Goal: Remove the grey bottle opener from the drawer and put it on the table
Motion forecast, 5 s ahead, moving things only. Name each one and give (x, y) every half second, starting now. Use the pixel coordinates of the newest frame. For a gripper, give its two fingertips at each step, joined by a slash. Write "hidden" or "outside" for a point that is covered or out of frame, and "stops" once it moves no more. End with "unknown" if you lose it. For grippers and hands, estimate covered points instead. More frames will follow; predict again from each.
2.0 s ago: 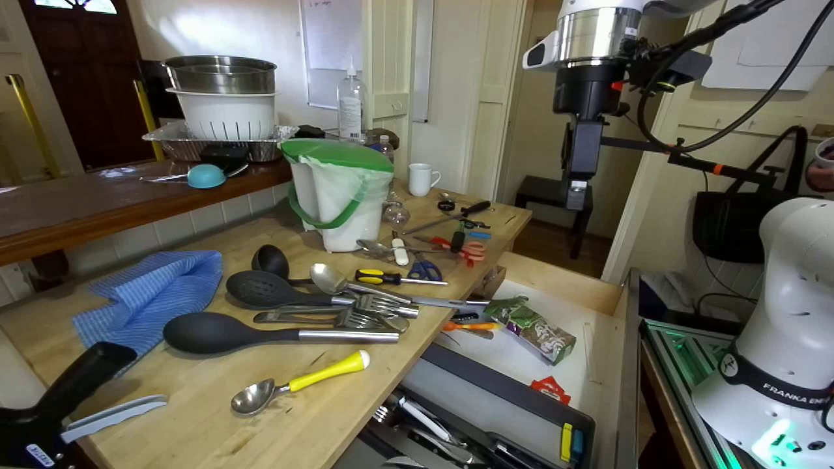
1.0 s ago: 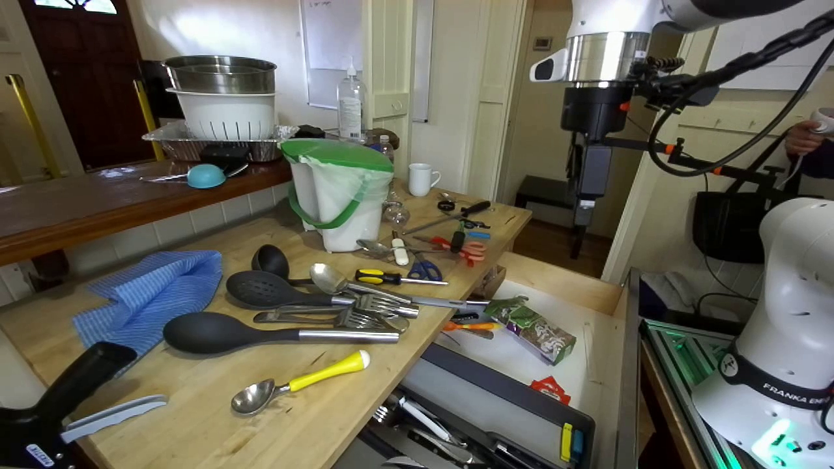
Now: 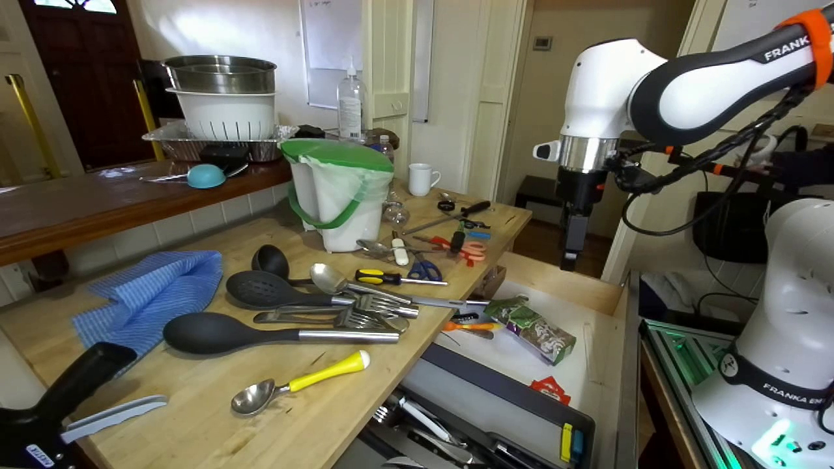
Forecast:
gripper: (562, 249)/(566, 269) (558, 254)/(562, 274) (523, 268)/(521, 301) (514, 274)/(507, 308) (518, 278)/(517, 315) (526, 310)/(529, 347) (528, 315)/(532, 352) (529, 303)/(537, 340) (518, 292)/(526, 326) (513, 295)/(519, 329) (511, 290)/(516, 325)

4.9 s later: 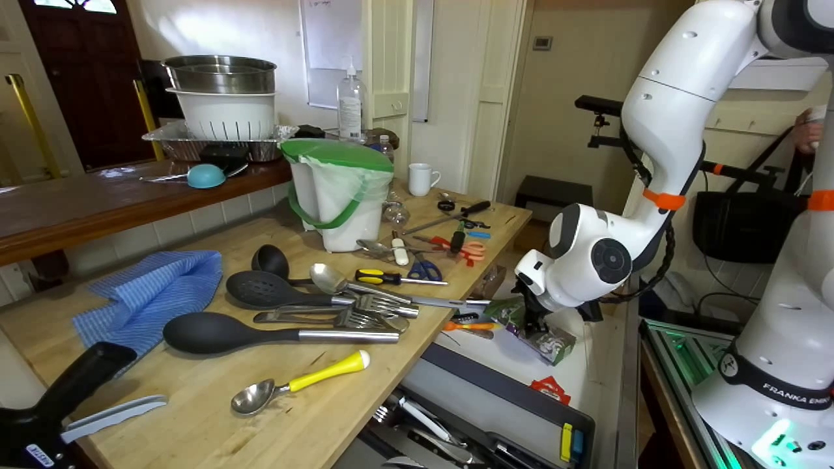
grey metal opener: hidden hidden hidden (487, 306) (487, 306) (485, 306) (484, 306) (482, 306) (486, 309) (497, 321) (517, 320)
green printed packet: (533, 330) (533, 330) (535, 331) (537, 332) (537, 332) (537, 332) (537, 333) (538, 333) (542, 335) (562, 344) (576, 346)
orange utensil: (469, 327) (469, 327) (469, 327) (469, 327) (469, 327) (469, 327) (469, 327) (469, 327) (470, 328) (479, 340) (492, 350)
gripper: (513, 293)/(519, 328) (507, 279)/(508, 313) (495, 276)/(494, 308) (494, 294)/(492, 326) (492, 290)/(490, 321) (485, 281)/(481, 311) (478, 290)/(475, 316) (478, 299)/(476, 310) (482, 304)/(480, 310) (502, 322)/(501, 330) (535, 317)/(533, 325)

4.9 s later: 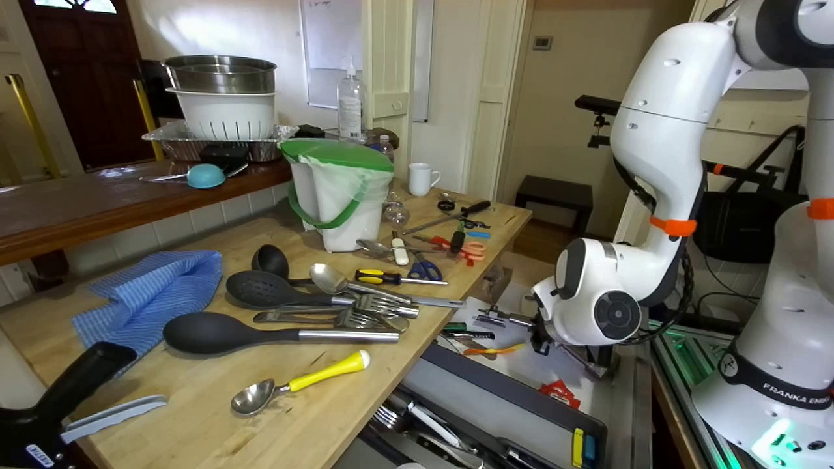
grey metal opener: (516, 323) (520, 301) (522, 298) (523, 306) (524, 313) (544, 306) (577, 262) (581, 225) (566, 203) (551, 181) (534, 163)
gripper: (533, 320)/(531, 328) (528, 299)/(526, 307) (531, 298)/(530, 307) (532, 308)/(533, 317) (536, 311)/(536, 320) (568, 307)/(566, 316) (604, 263)/(599, 271) (611, 221)/(606, 229) (593, 205)/(588, 212) (569, 171)/(565, 177) (559, 156)/(555, 161)

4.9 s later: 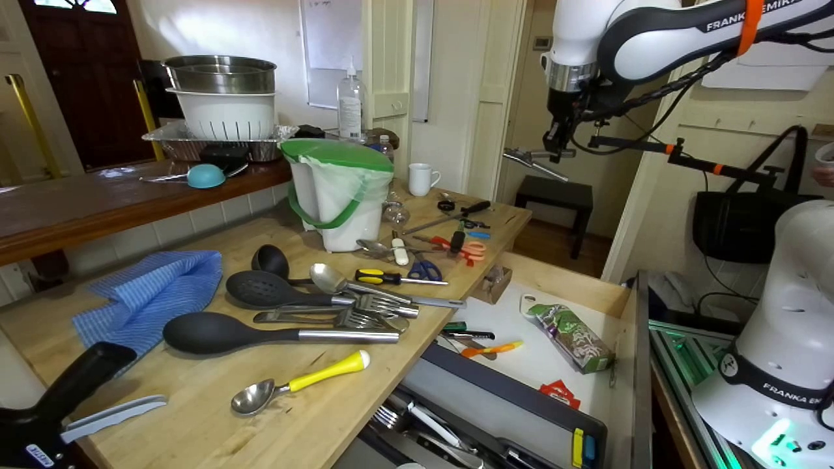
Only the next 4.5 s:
grey metal opener: (537, 163) (512, 162) (487, 162) (464, 163) (463, 181) (460, 182) (446, 186) (439, 197) (437, 202) (436, 207)
gripper: (560, 155)/(555, 160) (557, 155)/(553, 160) (526, 142)/(522, 146) (485, 153)/(482, 155) (485, 169)/(481, 170) (477, 168)/(473, 169) (463, 173)/(458, 174) (454, 184)/(449, 184) (450, 193)/(445, 193) (448, 198)/(442, 198)

